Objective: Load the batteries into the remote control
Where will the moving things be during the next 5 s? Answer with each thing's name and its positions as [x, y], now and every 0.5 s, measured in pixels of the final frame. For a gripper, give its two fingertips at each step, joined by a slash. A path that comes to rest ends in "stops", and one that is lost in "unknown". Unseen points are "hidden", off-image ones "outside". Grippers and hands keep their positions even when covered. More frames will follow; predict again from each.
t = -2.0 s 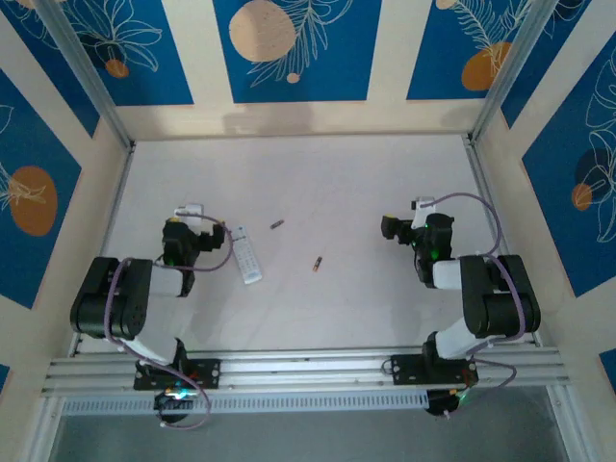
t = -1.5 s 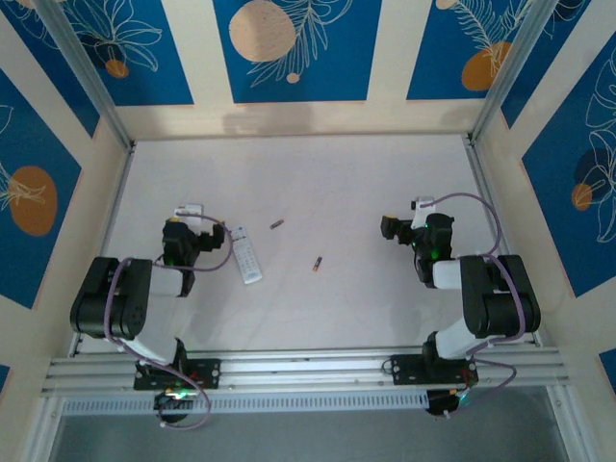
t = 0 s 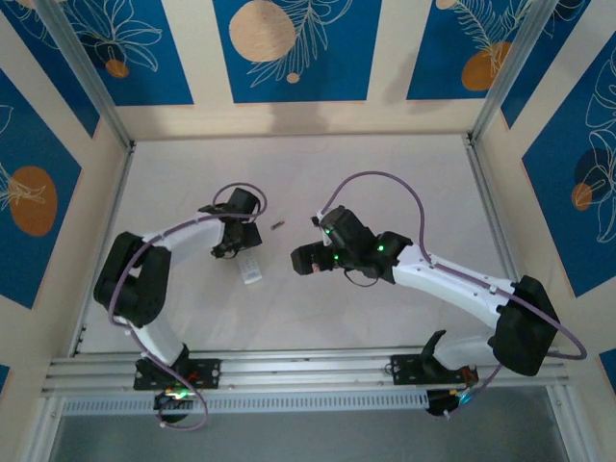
white remote control: [245, 255] [255, 221] [264, 187] [290, 160] [291, 158] [292, 165] [288, 175] [287, 182] stops
robot's left gripper: [227, 248]/[251, 240] [237, 250]/[250, 246] [260, 182]/[269, 176] [289, 152]/[292, 149] [292, 149]/[294, 145] [256, 152]/[271, 147] [290, 169]/[295, 167] [290, 172]/[293, 171] stops
robot's right gripper: [298, 258]/[329, 248] [300, 255]/[332, 245] [312, 204]/[331, 214] [292, 180]/[293, 189] [284, 180]/[284, 183] [284, 191]/[297, 185] [285, 206]/[300, 197] [292, 203]/[316, 195] [310, 200]/[330, 217] [292, 194]/[309, 214] [291, 192]/[307, 213]

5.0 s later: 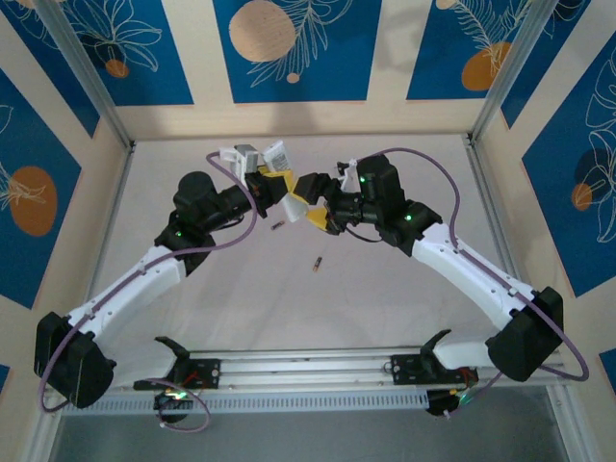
white remote control: [284, 182] [283, 182] [281, 191] [279, 193] [277, 204] [278, 203] [278, 203] [278, 203] [277, 203] [277, 204] [278, 212]
white battery cover: [292, 203] [292, 203] [287, 210] [285, 210] [283, 220] [285, 220] [285, 221] [286, 222] [286, 223] [286, 225] [287, 234]
robot's left gripper: [289, 171]/[292, 173] [288, 171]/[291, 174] [286, 182]/[290, 185] [284, 185]/[288, 189] [282, 196]/[286, 199] [283, 194]/[287, 198] [284, 193]/[288, 196] [284, 194]/[287, 198] [283, 194]/[287, 198] [283, 195]/[287, 199] [283, 205]/[287, 209]
robot's right gripper: [291, 192]/[307, 213] [292, 193]/[307, 213] [289, 203]/[303, 221] [299, 214]/[313, 233] [301, 225]/[315, 244] [290, 213]/[304, 234] [286, 213]/[299, 232] [286, 215]/[296, 231] [292, 219]/[300, 230] [296, 221]/[300, 228] [301, 233]/[303, 235]

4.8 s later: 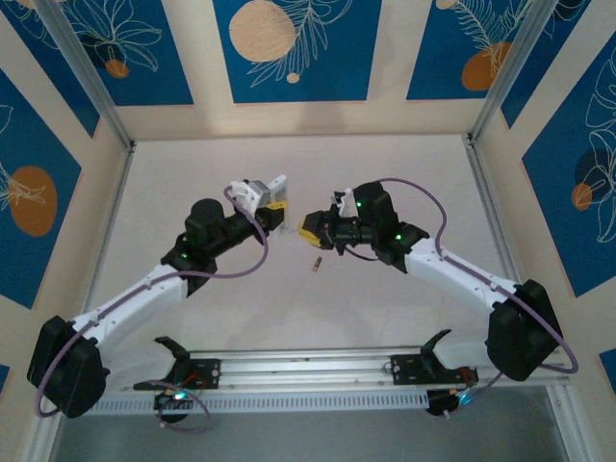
white remote control: [278, 206] [277, 220] [275, 226] [278, 233] [282, 240] [281, 251] [277, 266] [269, 276] stops
white battery cover: [287, 228] [288, 243] [297, 269] [302, 286] [304, 296] stops
robot's left gripper: [283, 199]/[287, 202] [283, 211]/[287, 214] [280, 216]/[284, 219] [279, 225]/[283, 227] [286, 227]/[290, 228] [284, 236]/[287, 236] [281, 254]/[284, 253] [269, 264]/[276, 263] [255, 263]/[271, 262] [261, 210]/[277, 213] [277, 215]/[289, 221]
robot's right gripper: [299, 227]/[301, 231] [302, 237]/[303, 238] [310, 249]/[311, 249] [345, 243]/[346, 244] [317, 253]/[333, 256] [315, 261]/[331, 264] [323, 257]/[339, 260] [324, 260]/[340, 262] [324, 257]/[341, 260] [325, 254]/[344, 257] [327, 244]/[351, 248]

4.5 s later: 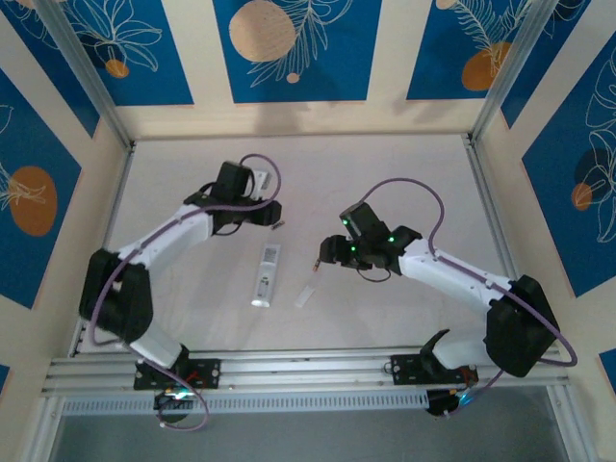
robot's left gripper: [261, 210]/[278, 213] [277, 215]/[289, 221] [281, 219]/[287, 223] [283, 220]/[284, 221] [265, 205]/[265, 205] [262, 260]/[262, 260] [264, 270]/[264, 270] [265, 272]/[265, 272] [265, 274]/[265, 274] [264, 278]/[264, 278] [263, 279]/[264, 279]
robot's right gripper: [325, 254]/[344, 257] [327, 244]/[351, 248] [333, 243]/[357, 248] stops

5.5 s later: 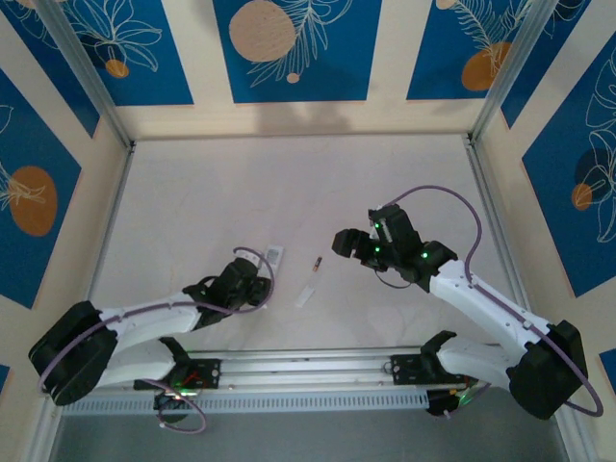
robot's left gripper: [256, 279]/[267, 282] [267, 242]/[285, 244] [268, 251]/[285, 253] [265, 254]/[280, 256] [259, 255]/[272, 253] [254, 253]/[271, 249] [254, 247]/[270, 242] stops
robot's right gripper: [337, 243]/[359, 252] [337, 243]/[359, 252] [339, 241]/[365, 251] [340, 241]/[366, 252] [331, 246]/[359, 255] [302, 261]/[332, 261] [281, 270]/[299, 267] [268, 274]/[281, 270] [267, 276]/[278, 272] [268, 276]/[274, 274] [269, 277]/[272, 276]

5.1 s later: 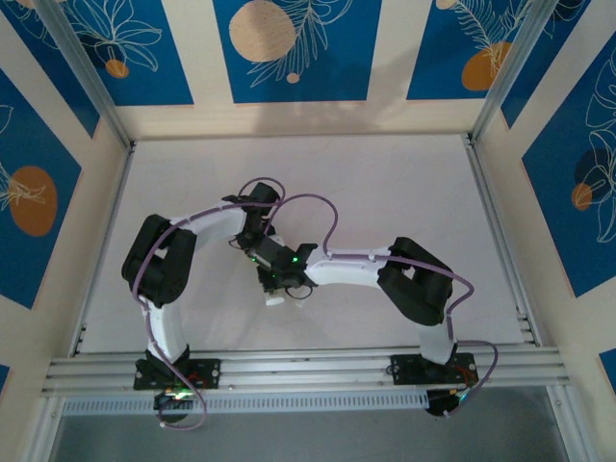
black and copper battery: hidden hidden hidden hidden [318, 264] [318, 264] [318, 264] [318, 264] hidden [303, 242] [308, 240]
robot's left gripper: [256, 248]/[268, 244] [257, 248]/[268, 244] [257, 248]/[268, 244] [257, 248]/[268, 244] [254, 247]/[274, 241] [252, 217]/[275, 217] [231, 229]/[263, 238] [224, 227]/[258, 235] [251, 230]/[274, 227] [292, 229]/[302, 227] [307, 236]/[314, 235]
robot's right gripper: [269, 277]/[272, 276] [268, 284]/[272, 283] [269, 284]/[270, 284] [270, 277]/[271, 277] [312, 257]/[331, 256] [341, 251]/[356, 254] [316, 255]/[329, 257] [316, 262]/[319, 263] [307, 250]/[310, 250] [303, 243]/[305, 241] [306, 243]/[308, 241]

